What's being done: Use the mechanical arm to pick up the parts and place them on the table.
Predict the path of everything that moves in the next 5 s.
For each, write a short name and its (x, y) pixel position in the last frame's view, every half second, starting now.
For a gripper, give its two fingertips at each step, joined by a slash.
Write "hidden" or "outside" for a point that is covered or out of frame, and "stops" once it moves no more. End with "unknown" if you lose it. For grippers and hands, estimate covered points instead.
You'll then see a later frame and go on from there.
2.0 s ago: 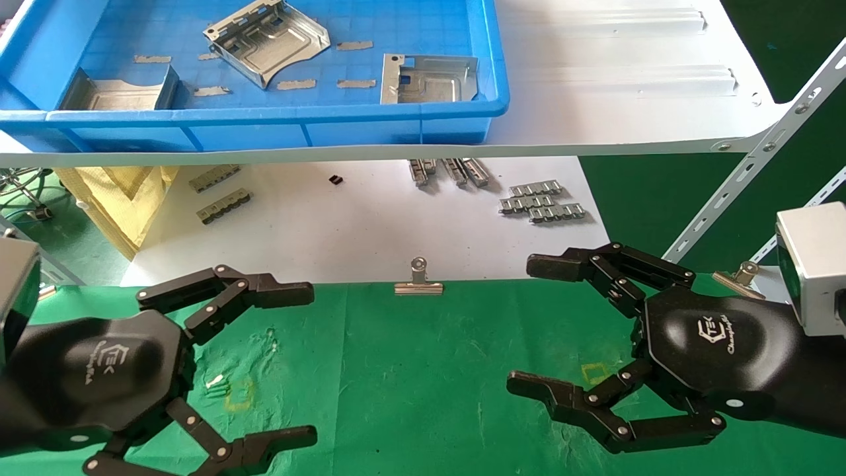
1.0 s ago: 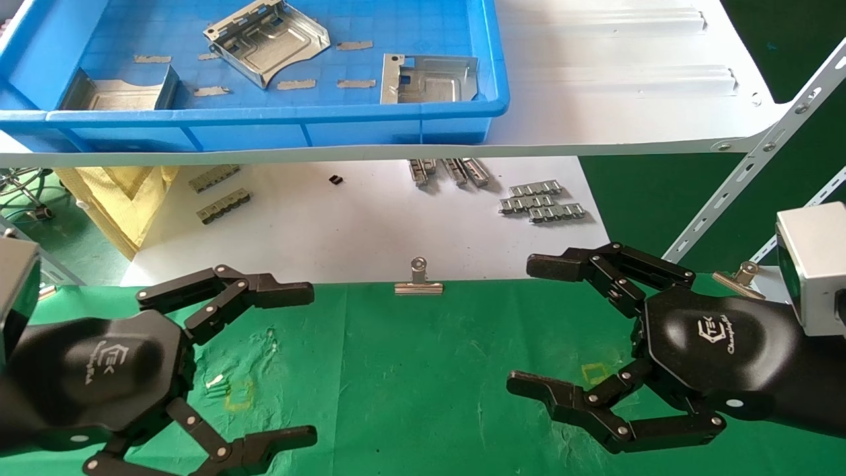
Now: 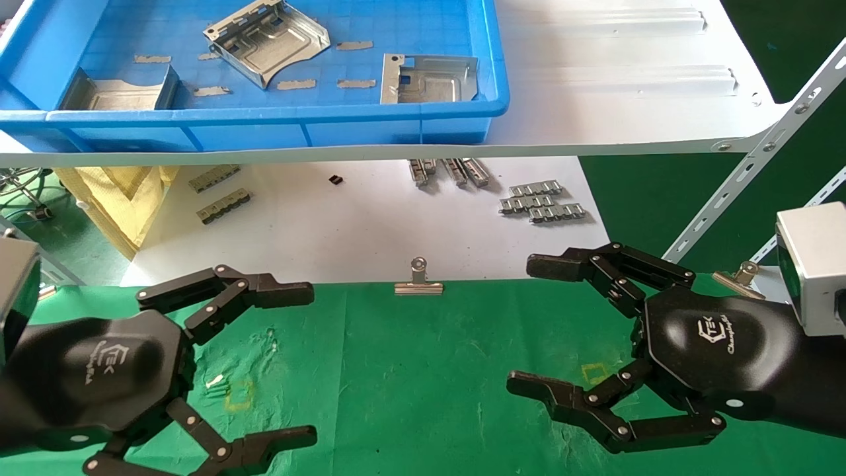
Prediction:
robot's left gripper: (312, 417)/(309, 300) (312, 417)/(309, 300) (312, 417)/(309, 300) (312, 417)/(309, 300) (312, 417)/(309, 300) (312, 417)/(309, 300) (315, 361)/(307, 254) (303, 15)/outside (271, 1)/outside (259, 16)/outside (252, 21)/(226, 4)
robot's right gripper: (517, 377)/(527, 260) (517, 377)/(527, 260) (517, 377)/(527, 260) (517, 377)/(527, 261) (510, 365)/(519, 267) (499, 337)/(505, 285) (497, 316)/(499, 303) (498, 312)/(498, 306) (498, 312)/(498, 306) (497, 315)/(499, 304) (499, 332)/(504, 289)

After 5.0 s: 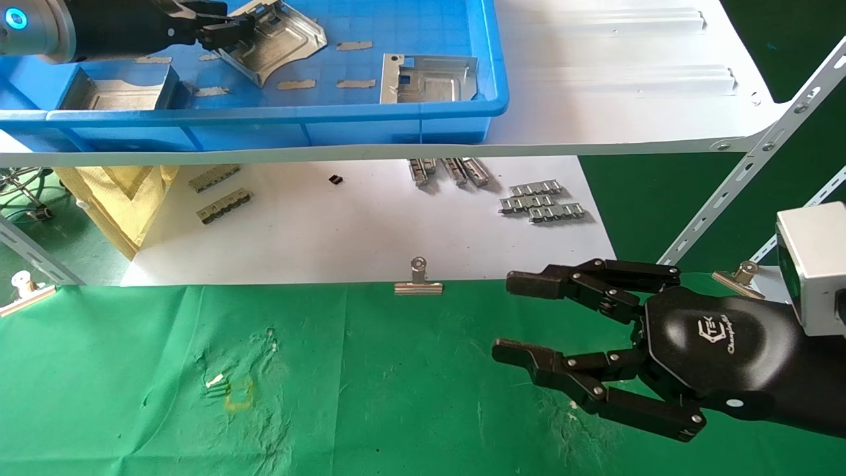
stamped metal bracket: (266, 41) (273, 16) (327, 38) (292, 168) (232, 323) (199, 414) (207, 410) (216, 407) stops
robot's left gripper: (252, 21)/(226, 4) outside outside (316, 52)/(313, 39) (252, 280)/(253, 269) (218, 371)/(221, 361) (236, 341)/(237, 324) (265, 301)/(258, 262) (274, 316)/(265, 254) (295, 335)/(286, 260) (308, 355)/(300, 269)
robot's right gripper: (499, 332)/(504, 289) (507, 360)/(516, 270) (516, 376)/(526, 261) stops

